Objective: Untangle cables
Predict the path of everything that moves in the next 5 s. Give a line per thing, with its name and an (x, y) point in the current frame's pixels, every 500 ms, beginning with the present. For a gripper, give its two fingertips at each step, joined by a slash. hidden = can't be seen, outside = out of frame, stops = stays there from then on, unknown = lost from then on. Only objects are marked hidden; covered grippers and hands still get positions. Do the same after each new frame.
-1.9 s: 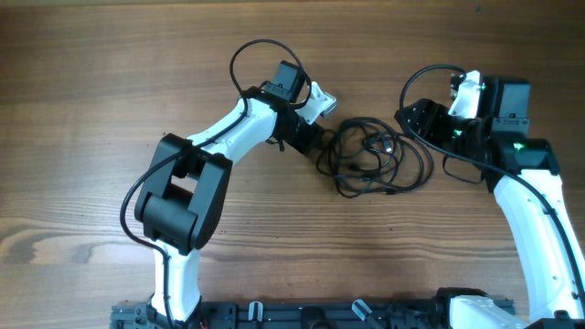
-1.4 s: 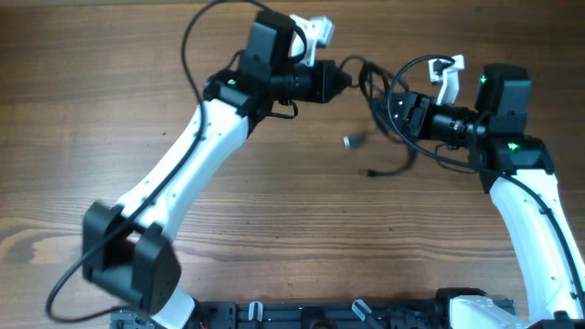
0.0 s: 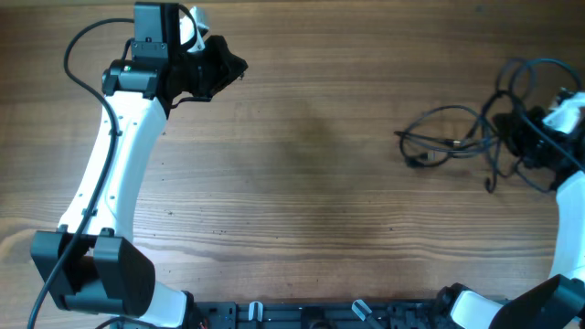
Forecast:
thin black cable: (462, 142) (403, 153) (344, 165) (309, 172) (308, 172) (308, 172) (307, 175) (306, 142) (317, 125) (332, 138) (331, 148)
black cable with silver plug: (452, 137) (399, 145) (347, 153) (315, 157) (315, 157) (314, 157) (312, 158) (312, 125) (329, 109) (354, 120) (355, 126)
short black cable: (468, 146) (408, 152) (347, 157) (311, 161) (310, 161) (310, 161) (308, 163) (308, 132) (325, 117) (347, 130) (353, 135)
robot's left gripper: (247, 65)/(247, 65) (250, 74)/(253, 72) (282, 94)/(288, 92) (268, 160)/(270, 160) (271, 111)/(281, 110) (269, 128)/(286, 127) (268, 147)/(276, 146) (281, 113)/(281, 113) (339, 88)/(340, 88) (354, 88)/(354, 88) (363, 92)/(363, 92)
robot's right gripper: (492, 117)/(493, 118) (366, 105)/(370, 107) (388, 119)/(408, 131) (388, 119)/(411, 131) (388, 118)/(411, 130) (388, 119)/(411, 131) (388, 119)/(412, 131) (378, 111)/(397, 117) (377, 78)/(391, 82) (362, 84)/(372, 91) (360, 79)/(368, 86)

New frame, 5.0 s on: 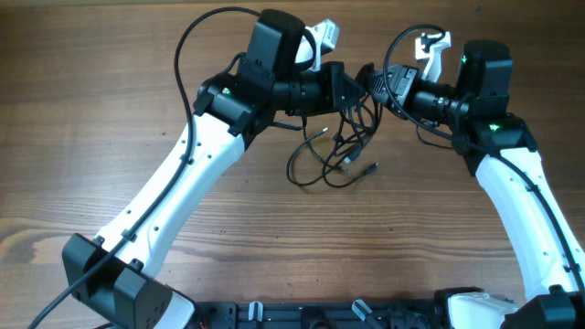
thin black cable: (331, 148) (334, 148) (336, 130) (338, 111) (334, 107) (334, 112) (289, 99) (201, 80) (176, 75) (251, 82) (285, 78)
black cable with silver plug: (355, 126) (362, 121) (400, 125) (439, 131) (405, 123) (392, 124) (397, 125) (394, 131) (367, 148) (338, 167) (338, 167)
short black cable: (353, 135) (363, 130) (402, 132) (442, 135) (404, 126) (389, 127) (401, 127) (409, 133) (389, 152) (359, 172) (359, 172)
robot's left gripper: (363, 92)/(363, 92) (380, 95)/(381, 95) (300, 89)/(300, 89) (231, 84)/(231, 84) (274, 90)/(298, 93) (282, 91)/(303, 96) (211, 32)/(211, 32) (58, 34)/(58, 34) (170, 19)/(170, 19) (249, 29)/(249, 29) (288, 39)/(289, 38)
robot's right gripper: (360, 79)/(368, 86) (362, 77)/(364, 79) (431, 90)/(431, 90) (485, 91)/(485, 91) (403, 78)/(404, 78) (406, 77)/(406, 77) (434, 101)/(434, 101) (463, 102)/(463, 103) (359, 104)/(377, 105) (314, 101)/(331, 83) (276, 117)/(285, 100)

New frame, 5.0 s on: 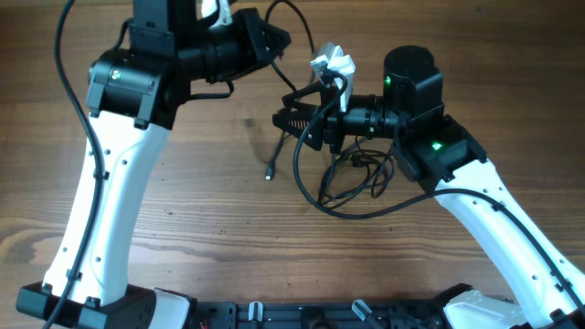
thin black cable: (285, 78) (253, 112) (250, 133) (314, 114) (462, 111) (544, 148) (528, 196) stops
black cable with silver plug: (338, 167) (338, 167) (338, 167) (338, 167) (338, 167) (338, 167) (338, 167) (338, 167) (338, 167) (337, 159) (337, 150)
short black cable: (359, 172) (359, 172) (359, 172) (359, 172) (359, 172) (359, 172) (359, 172) (359, 172) (359, 172) (364, 164) (368, 157)
robot's left gripper: (288, 39)/(289, 38) (256, 52)/(256, 52) (286, 65)/(286, 64) (272, 73)/(311, 55) (252, 70)/(296, 50) (251, 71)/(295, 52) (251, 72)/(295, 52) (271, 76)/(309, 69) (350, 155)/(373, 164) (367, 182)/(377, 189) (368, 158)/(368, 158)
robot's right gripper: (276, 117)/(285, 100) (280, 121)/(295, 101) (277, 123)/(292, 100) (301, 84)/(301, 83) (556, 12)/(556, 12) outside outside (551, 53)/(573, 86) (521, 62)/(547, 87) (518, 64)/(543, 88) (513, 65)/(535, 87)

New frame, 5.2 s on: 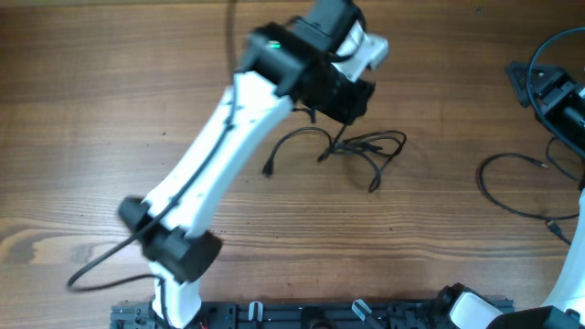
black cable with silver plug: (336, 147) (336, 110) (336, 105) (336, 106) (353, 85) (341, 96) (291, 122) (293, 132) (304, 135) (310, 145) (311, 148)
short black cable: (370, 154) (346, 134) (340, 133) (337, 133) (388, 110) (404, 110) (359, 139) (356, 140) (366, 141) (375, 156) (377, 159)
robot's left gripper: (364, 111)/(364, 111) outside outside outside (243, 19)/(243, 19) (133, 42)/(133, 42) (83, 47)/(83, 47) (221, 53)/(231, 53) (294, 93)/(306, 95) (353, 106)/(365, 111) (336, 119)/(357, 122)
robot's right gripper: (508, 66)/(525, 84) (402, 87)/(422, 84) (364, 104)/(387, 90) (347, 101)/(349, 100) (473, 68)/(473, 68) (483, 92)/(483, 93) (394, 118)/(394, 118) (367, 91)/(367, 91) (369, 89)/(372, 91) (372, 89)/(375, 91) (392, 95)/(413, 107)

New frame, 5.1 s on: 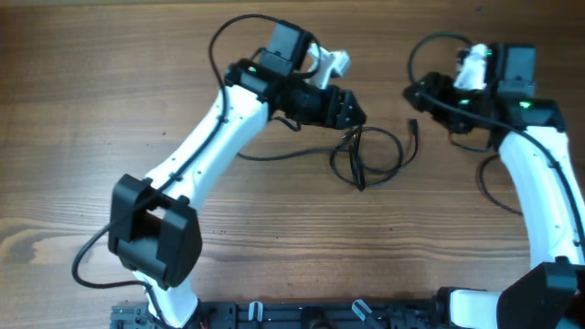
black cable with silver plug: (311, 148) (311, 148) (306, 110) (306, 113) (305, 110) (301, 109) (295, 108) (296, 112) (310, 118) (335, 121) (330, 124)
short black cable: (377, 159) (377, 159) (362, 106) (357, 100) (351, 91) (349, 88) (346, 88) (351, 95) (369, 101) (398, 92) (391, 84)
robot's left gripper: (343, 117)/(365, 120) (361, 139)/(367, 141) (364, 69)/(365, 69) (374, 41)/(374, 41) (373, 24)/(373, 24) (369, 13)/(369, 13) (359, 16)/(359, 16) (358, 15)/(358, 15) (301, 73)/(301, 72) (285, 102)/(285, 102) (267, 108)/(267, 108)
robot's right gripper: (407, 92)/(429, 107) (440, 100)/(461, 116) (412, 96)/(425, 98) (379, 102)/(385, 96) (342, 118)/(345, 104) (336, 113)/(337, 112) (348, 100)/(356, 89) (340, 106)/(341, 104) (406, 82)/(407, 82) (454, 65)/(454, 65) (485, 77)/(485, 78)

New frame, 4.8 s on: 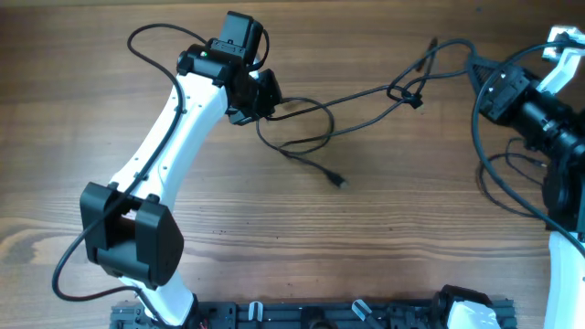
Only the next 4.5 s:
black cable with silver plug: (343, 121) (312, 128) (280, 136) (286, 142) (291, 143) (290, 139) (313, 127) (337, 117) stops
short black cable: (411, 82) (361, 86) (312, 91) (306, 84) (305, 76) (302, 67) (297, 100) (296, 137) (305, 138) (314, 139)
robot's left gripper: (270, 109)/(270, 109) (234, 107)/(234, 106) (292, 66)/(292, 66) outside outside outside (225, 65)/(230, 57) (234, 95)/(269, 82) (325, 122)/(352, 121) (335, 131)/(343, 129)
robot's right gripper: (472, 61)/(472, 61) (566, 59)/(566, 60) (494, 66)/(504, 68) (421, 84)/(431, 81) (342, 108)/(365, 92) (304, 114)/(320, 85) (339, 102)/(340, 102) (370, 96)/(372, 97) stops

